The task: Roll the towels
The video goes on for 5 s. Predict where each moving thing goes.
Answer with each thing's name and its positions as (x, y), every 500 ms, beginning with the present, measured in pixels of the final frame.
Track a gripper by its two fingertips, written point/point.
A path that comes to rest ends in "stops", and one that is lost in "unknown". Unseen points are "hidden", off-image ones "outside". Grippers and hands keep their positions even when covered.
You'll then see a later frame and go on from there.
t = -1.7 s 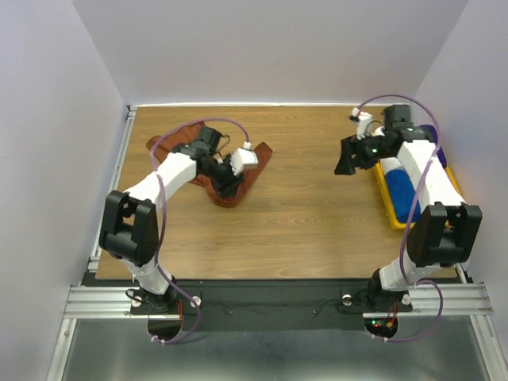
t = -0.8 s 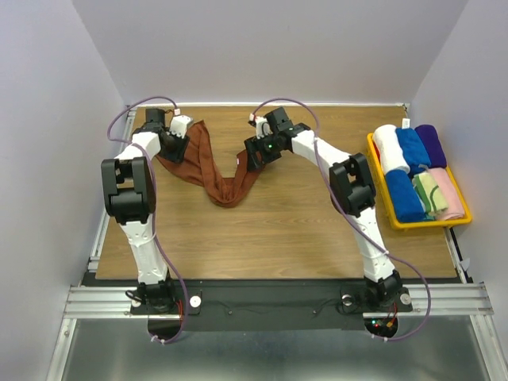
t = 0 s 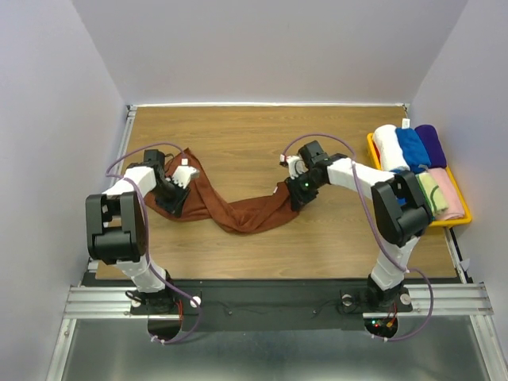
brown towel: (225, 202) (225, 202) (225, 202) (225, 202) (225, 202) (225, 202) (225, 202) (225, 202) (225, 202) (227, 187) (252, 145)
robot's left gripper: (176, 212)/(181, 215) (176, 166)/(186, 175) (175, 170)/(187, 180) (170, 168)/(183, 177) (168, 147)/(182, 154) (179, 147)/(186, 155) (178, 140)/(179, 154) (185, 139)/(183, 153) (192, 150)/(191, 154) (189, 139)/(189, 139) (156, 99)/(156, 99)
robot's right gripper: (291, 209)/(294, 207) (281, 174)/(289, 167) (278, 185)/(286, 178) (277, 187)/(281, 183) (279, 189)/(279, 189) (277, 184)/(277, 184) (277, 183)/(277, 183) (278, 182)/(278, 182) (280, 181)/(280, 181) (296, 164)/(296, 164) (348, 119)/(348, 119)

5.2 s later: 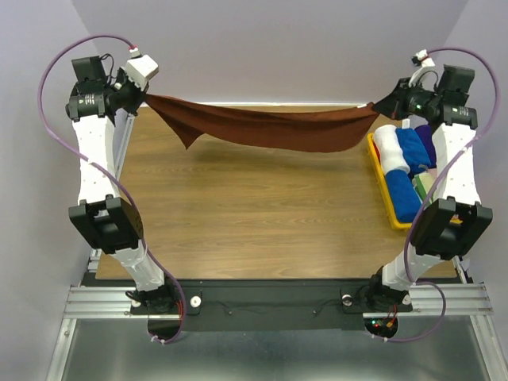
brown towel: (264, 127) (254, 148) (262, 175) (257, 161) (263, 180) (257, 200) (253, 195) (251, 189) (248, 183) stops
robot's left gripper: (148, 96)/(148, 96) (140, 107)/(140, 107) (147, 135)/(147, 135) (147, 136)/(147, 136) (141, 142)/(141, 142) (157, 162)/(157, 162) (157, 144)/(157, 144) (141, 138)/(161, 142) (138, 176)/(154, 179) (149, 203)/(166, 207) (148, 204)/(164, 208)
robot's right gripper: (372, 105)/(372, 105) (378, 109)/(378, 109) (382, 121)/(382, 121) (378, 126)/(378, 126) (388, 131)/(388, 131) (353, 160)/(353, 160) (339, 145)/(339, 145) (335, 138)/(353, 139) (341, 183)/(352, 182) (334, 203)/(343, 203) (336, 210)/(337, 210)

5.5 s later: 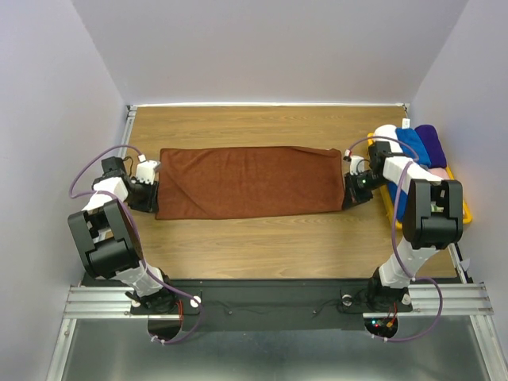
brown towel: (249, 182) (253, 184) (255, 186) (254, 186) (251, 189) (247, 196) stops
robot's left gripper: (152, 208)/(158, 209) (153, 208)/(159, 210) (160, 204)/(164, 206) (167, 211)/(169, 212) (150, 219)/(151, 219) (148, 228)/(149, 229) (138, 192)/(147, 197) (142, 182)/(154, 187) stops
robot's right gripper: (343, 208)/(343, 208) (345, 211)/(355, 210) (347, 201)/(350, 200) (348, 219)/(350, 219) (350, 222)/(352, 222) (348, 232)/(352, 230) (338, 170)/(346, 167) (328, 163)/(339, 162) (330, 171)/(332, 170) stops

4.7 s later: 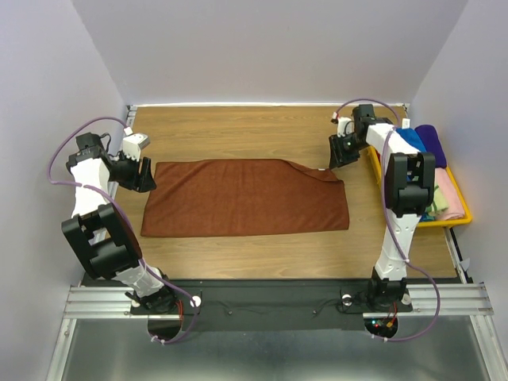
robot's left gripper: (145, 181)/(156, 186) (146, 182)/(157, 187) (145, 178)/(156, 183) (130, 146)/(148, 152) (153, 149)/(161, 152) (154, 157)/(161, 159) (154, 158)/(162, 161) (158, 162)/(161, 164) (159, 162)/(159, 162) (150, 156)/(150, 156) (143, 170)/(143, 170)
robot's right gripper: (330, 168)/(337, 166) (326, 171)/(332, 170) (327, 170)/(327, 170) (330, 161)/(330, 161) (336, 157)/(336, 157) (337, 157)/(337, 157) (337, 157)/(337, 157) (336, 160)/(336, 160) (339, 152)/(339, 152) (342, 152)/(342, 152) (346, 162)/(346, 162)

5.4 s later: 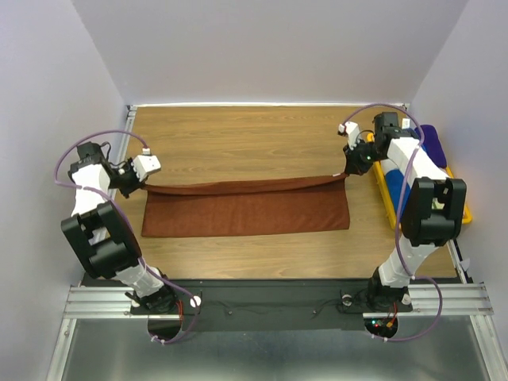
brown towel: (247, 208) (247, 209) (247, 211) (247, 212) (246, 215) (245, 217) stops
robot's left gripper: (145, 185)/(145, 185) (149, 205)/(149, 205) (143, 209)/(143, 209) (144, 218)/(144, 218) (140, 221)/(140, 221) (142, 231)/(142, 231) (140, 226)/(140, 226) (135, 219)/(135, 219) (137, 227)/(138, 230) (131, 202)/(141, 225) (155, 202)/(173, 216)
robot's right gripper: (346, 172)/(346, 172) (347, 183)/(347, 183) (350, 189)/(350, 189) (351, 201)/(351, 201) (352, 204)/(352, 204) (350, 215)/(350, 215) (350, 213)/(350, 213) (352, 212)/(352, 212) (349, 226)/(350, 225) (347, 204)/(352, 196) (330, 212)/(332, 208)

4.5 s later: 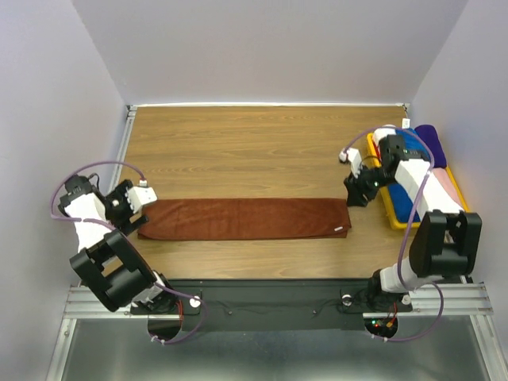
brown towel: (244, 219) (244, 218) (245, 216) (245, 190) (237, 187) (241, 192) (246, 197) stops
robot's left gripper: (131, 202)/(141, 225) (155, 202)/(173, 216) (158, 199)/(179, 206) (180, 138)/(199, 145) (186, 119)/(206, 126) (203, 140)/(224, 147) (203, 151)/(224, 156) (229, 134)/(247, 142) (228, 137)/(245, 146) (234, 143)/(252, 153) (238, 154)/(256, 163)
robot's right gripper: (347, 204)/(352, 196) (330, 212)/(332, 208) (330, 219)/(334, 214) (307, 230)/(313, 220) (280, 245)/(284, 236) (286, 219)/(287, 217) (286, 238)/(287, 236) (273, 244)/(274, 243) (267, 234)/(270, 230) (270, 219)/(273, 216) (277, 212)/(281, 208)

